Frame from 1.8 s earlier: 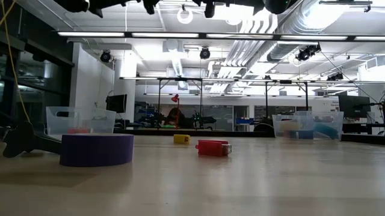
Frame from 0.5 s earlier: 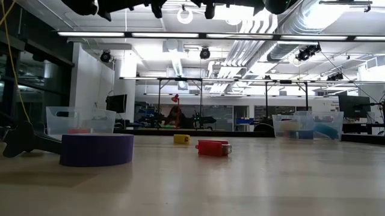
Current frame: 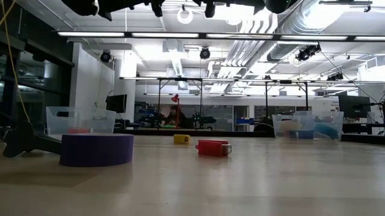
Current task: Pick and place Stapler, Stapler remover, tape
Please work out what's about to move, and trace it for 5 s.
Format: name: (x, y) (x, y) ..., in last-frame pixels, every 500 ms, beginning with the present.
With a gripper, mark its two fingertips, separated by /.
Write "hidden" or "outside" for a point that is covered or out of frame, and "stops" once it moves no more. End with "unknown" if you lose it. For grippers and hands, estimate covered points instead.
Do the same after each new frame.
robot's left gripper: outside outside outside (149, 70)/(151, 70) (96, 99)/(98, 100) (92, 110)/(95, 111) (93, 110)/(100, 112) (114, 102)/(118, 101) (122, 97)/(125, 96) (124, 86)/(126, 85) (124, 85)/(126, 84)
robot's right gripper: outside outside (171, 6)/(174, 10) (175, 35)/(178, 39) (177, 38)/(180, 42) (178, 40)/(181, 44) (185, 57)/(188, 60) (195, 97)/(198, 99) (193, 127)/(204, 127) (184, 145)/(200, 143) (182, 147)/(200, 146)

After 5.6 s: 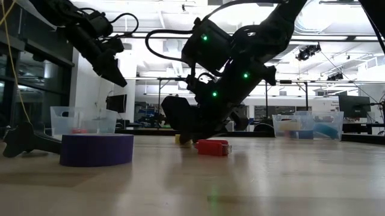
small yellow stapler: (183, 139) (183, 139) (179, 131) (173, 119) hidden hidden hidden hidden hidden hidden hidden
robot's left gripper: (124, 85)/(126, 84) (124, 85)/(126, 84) (125, 84)/(126, 83) (140, 62)/(137, 57) (152, 29)/(145, 22) outside outside outside outside stops
robot's right gripper: (187, 149)/(197, 148) (188, 150)/(194, 149) (187, 146)/(190, 146) (163, 92)/(165, 93) (166, 22)/(168, 24) outside outside stops

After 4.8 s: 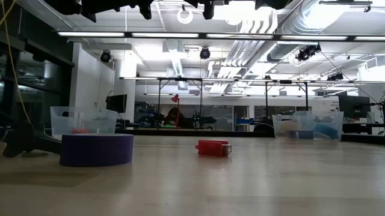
small yellow stapler: hidden hidden hidden (153, 58) (131, 75) (106, 95) (88, 111) (88, 114) (90, 122) (92, 127) (94, 129)
robot's left gripper: outside outside outside (160, 46)/(161, 46) (112, 87)/(113, 88) (93, 98)/(94, 99) (90, 109)/(91, 110) (92, 112)/(94, 113) (92, 112)/(94, 113) (92, 107)/(97, 110) (103, 86)/(108, 85)
robot's right gripper: outside outside (165, 2)/(169, 8) (171, 33)/(175, 38) (172, 35)/(176, 39) (173, 37)/(177, 41) (174, 38)/(178, 42) (174, 40)/(179, 44) (175, 41)/(179, 45) (176, 45)/(180, 49) (180, 55)/(183, 60)

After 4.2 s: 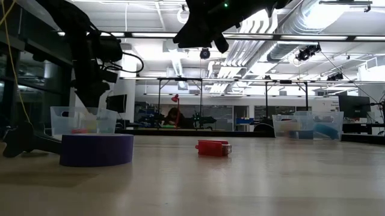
small yellow stapler: (91, 126) (93, 128) (95, 129) stops
robot's left gripper: (91, 111)/(95, 113) (96, 99)/(101, 101) (101, 81)/(105, 78) (101, 74)/(102, 68) (97, 71)/(94, 64) (96, 78)/(85, 67) (78, 99)/(58, 86) (89, 95)/(71, 78) (87, 114)/(72, 81) (86, 119)/(75, 107) (60, 131)/(41, 127)
robot's right gripper: (174, 41)/(179, 45) (177, 48)/(181, 52) (182, 58)/(186, 63) (202, 79)/(204, 82) (207, 79)/(209, 83) (212, 80)/(213, 83) (219, 82)/(222, 86) (226, 82)/(229, 86) (234, 85)/(236, 89) (235, 86)/(237, 89) (238, 88)/(239, 91)

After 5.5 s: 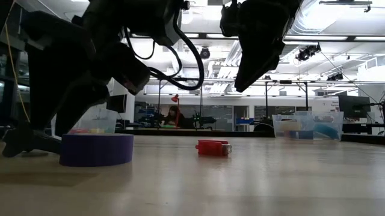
black staple remover: (31, 141) (31, 141) (31, 141) (35, 140) (38, 138) (39, 136) (37, 138) (34, 140) (32, 137) (29, 130) (24, 109)
robot's left gripper: (59, 136)/(37, 129) (57, 137)/(34, 131) (40, 152)/(7, 151) (20, 148)/outside (17, 149)/outside (24, 150)/(2, 148) (31, 151)/outside (61, 144)/(28, 139) (55, 146)/(27, 145) (43, 144)/(30, 143) (38, 122)/(28, 119)
robot's right gripper: (238, 88)/(239, 91) (238, 88)/(239, 91) (238, 88)/(239, 91) (239, 88)/(240, 91) (238, 88)/(239, 91) (228, 78)/(228, 82) stops

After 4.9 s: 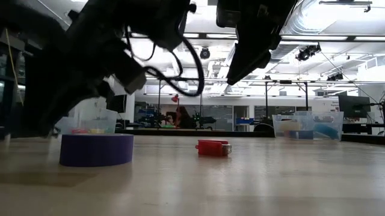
black staple remover: (27, 125) (13, 47) hidden hidden hidden hidden hidden hidden hidden hidden hidden
robot's left gripper: (36, 132)/(26, 130) outside outside outside outside outside outside outside outside (76, 93)/(68, 77) (97, 133)/(95, 125)

